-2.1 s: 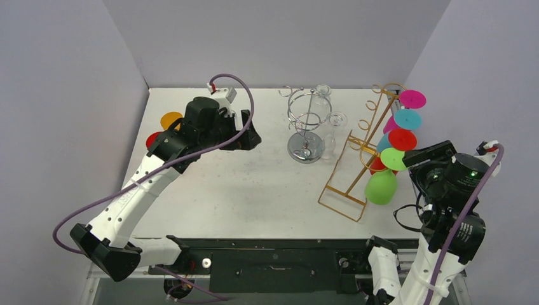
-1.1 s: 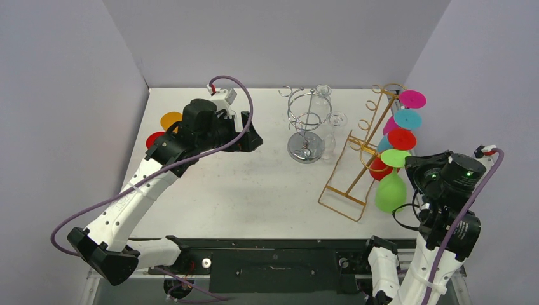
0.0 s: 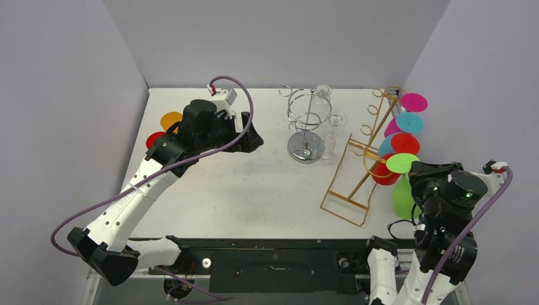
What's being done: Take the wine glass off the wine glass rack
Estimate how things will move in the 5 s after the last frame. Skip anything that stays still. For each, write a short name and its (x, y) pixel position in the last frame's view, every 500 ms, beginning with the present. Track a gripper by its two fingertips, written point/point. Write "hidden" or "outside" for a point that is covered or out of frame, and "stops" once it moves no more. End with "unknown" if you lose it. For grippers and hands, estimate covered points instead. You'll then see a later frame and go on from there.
green wine glass: (405, 188) (407, 186) (413, 186) (439, 172) (423, 114) (384, 54) (312, 49) (296, 53) (293, 58) (286, 63) (258, 87)
robot's left gripper: (240, 139)/(262, 141) (241, 139)/(262, 141) (241, 139)/(262, 141) (241, 139)/(262, 141) (249, 135)/(268, 136) (265, 103)/(277, 102) (267, 79)/(269, 76) (271, 79)/(271, 75) (271, 72)/(268, 70) (269, 70)/(269, 70) (256, 80)/(256, 80)
robot's right gripper: (415, 161)/(415, 161) (418, 162)/(418, 162) (424, 161)/(424, 161) (448, 152)/(448, 152) (457, 85)/(457, 85) (422, 33)/(422, 33) (338, 28)/(338, 28) (330, 31)/(330, 31) (329, 38)/(329, 38) (329, 44)/(327, 45) (354, 50)/(353, 69)

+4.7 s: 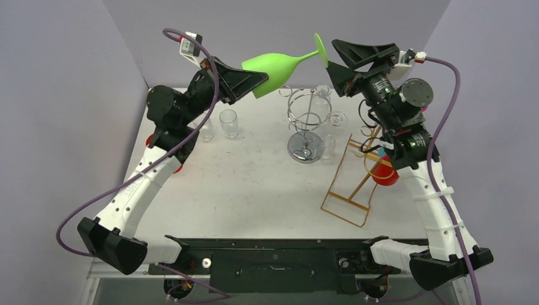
green wine glass: (280, 69) (237, 103) (199, 138) (196, 148) (195, 153) stops
robot's left gripper: (266, 74)/(266, 74) (238, 103)/(238, 103) (210, 135)/(210, 135) (206, 144)/(206, 144) (204, 150)/(204, 150) (200, 149)/(204, 148) (192, 137)/(208, 135) (211, 128)/(238, 128) (241, 145)/(266, 151) (247, 157)/(270, 164) (248, 160)/(271, 167)
robot's right gripper: (335, 43)/(327, 60) (355, 65)/(363, 82) (359, 80)/(375, 95) (366, 86)/(383, 101) (369, 92)/(387, 106) (371, 94)/(389, 109) (383, 98)/(403, 117) (422, 101)/(438, 127) (421, 126)/(431, 152) (417, 146)/(424, 162) (413, 147)/(416, 156)

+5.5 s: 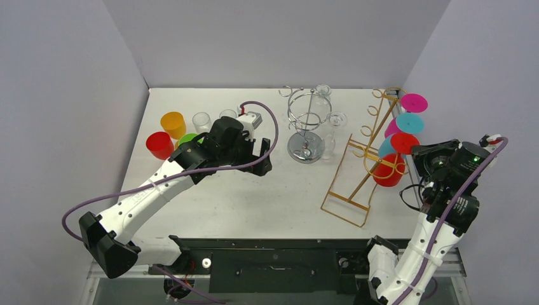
red wine glass: (395, 162) (407, 166) (415, 169) (430, 167) (459, 141) (417, 78) (349, 48) (300, 47) (285, 51) (277, 57) (266, 65)
robot's left gripper: (248, 159)/(271, 167) (249, 159)/(271, 166) (248, 159)/(270, 166) (248, 159)/(270, 166) (246, 158)/(269, 165) (246, 132)/(270, 135) (253, 98)/(271, 93) (259, 79)/(266, 73) (260, 66)/(261, 63) (260, 63)/(259, 62) (251, 67)/(251, 67)
robot's right gripper: (413, 147)/(414, 148) (418, 145)/(418, 145) (425, 145)/(425, 145) (438, 142)/(438, 142) (471, 115)/(471, 115) (455, 53)/(455, 53) (364, 34)/(364, 34) (329, 32)/(329, 32) (320, 37)/(320, 37) (320, 37)/(320, 37) (314, 44)/(308, 54)

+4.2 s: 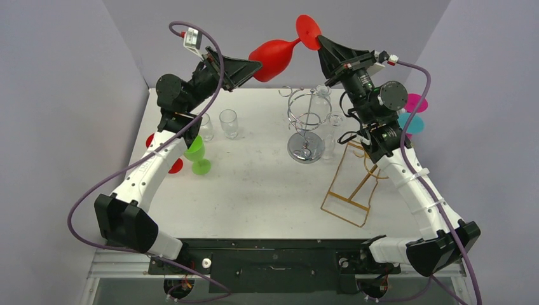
red wine glass: (283, 52) (273, 60) (262, 68) (249, 92) (235, 117) (226, 135) (224, 141) stops
robot's left gripper: (261, 65)/(261, 63) (258, 63)/(258, 63) (249, 73)/(249, 73) (231, 102)/(231, 102) (230, 130)/(230, 130) (237, 133)/(237, 133) (235, 139)/(235, 139) (232, 144)/(234, 144) (228, 141)/(239, 142) (223, 130)/(244, 132) (246, 135)/(271, 143)
robot's right gripper: (318, 38)/(318, 38) (319, 38)/(319, 38) (319, 42)/(314, 60) (352, 50)/(358, 68) (368, 68)/(383, 85) (376, 77)/(393, 93) (381, 81)/(400, 99) (380, 84)/(399, 101) (380, 84)/(399, 101) (393, 80)/(411, 100) (422, 107)/(432, 130)

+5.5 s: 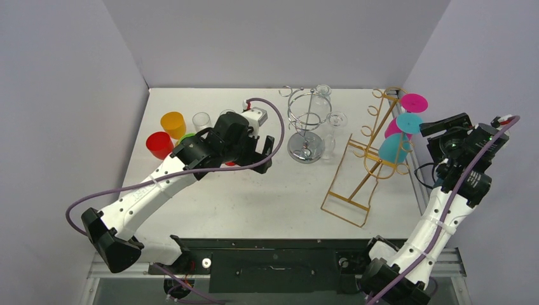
turquoise wine glass: (399, 140) (399, 140) (400, 140) (405, 142) (411, 144) (415, 145) (420, 136) (427, 117) (433, 97) (383, 64) (323, 54)
robot's left gripper: (247, 153)/(270, 162) (249, 154)/(272, 164) (249, 154)/(272, 164) (249, 156)/(272, 166) (249, 157)/(272, 167) (249, 157)/(272, 167) (249, 157)/(272, 167) (248, 155)/(270, 163) (244, 149)/(267, 154) (252, 125)/(272, 123) (253, 96)/(267, 89)
robot's right gripper: (423, 126)/(428, 143) (420, 122)/(422, 133) (418, 125)/(419, 129) (417, 125)/(417, 126) (420, 123)/(420, 123) (424, 122)/(424, 122) (430, 120)/(430, 120) (447, 115)/(447, 115) (450, 81)/(450, 81) (398, 40)/(398, 40) (343, 38)/(343, 38)

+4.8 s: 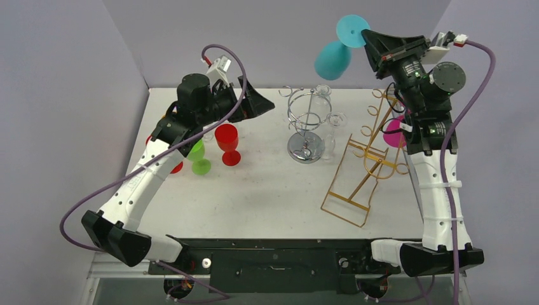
turquoise wine glass: (340, 51) (297, 59) (283, 56) (275, 54) (270, 56) (260, 69) (239, 101) (239, 124) (244, 143) (249, 158) (249, 160)
robot's left gripper: (255, 109)/(273, 104) (250, 80)/(259, 73) (253, 70)/(254, 66) (253, 65)/(250, 63) (251, 63)/(251, 63) (247, 71)/(247, 71) (235, 98)/(235, 98) (239, 136)/(239, 136) (253, 154)/(253, 154) (258, 158)/(258, 158) (258, 160)/(258, 160)
robot's right gripper: (364, 32)/(364, 32) (327, 42)/(327, 42) (313, 38)/(313, 38) (309, 35)/(309, 35) (310, 36)/(309, 37) (338, 40)/(331, 59) (363, 46)/(367, 63) (374, 63)/(383, 80) (382, 71)/(392, 88) (381, 75)/(392, 91) (384, 80)/(395, 96)

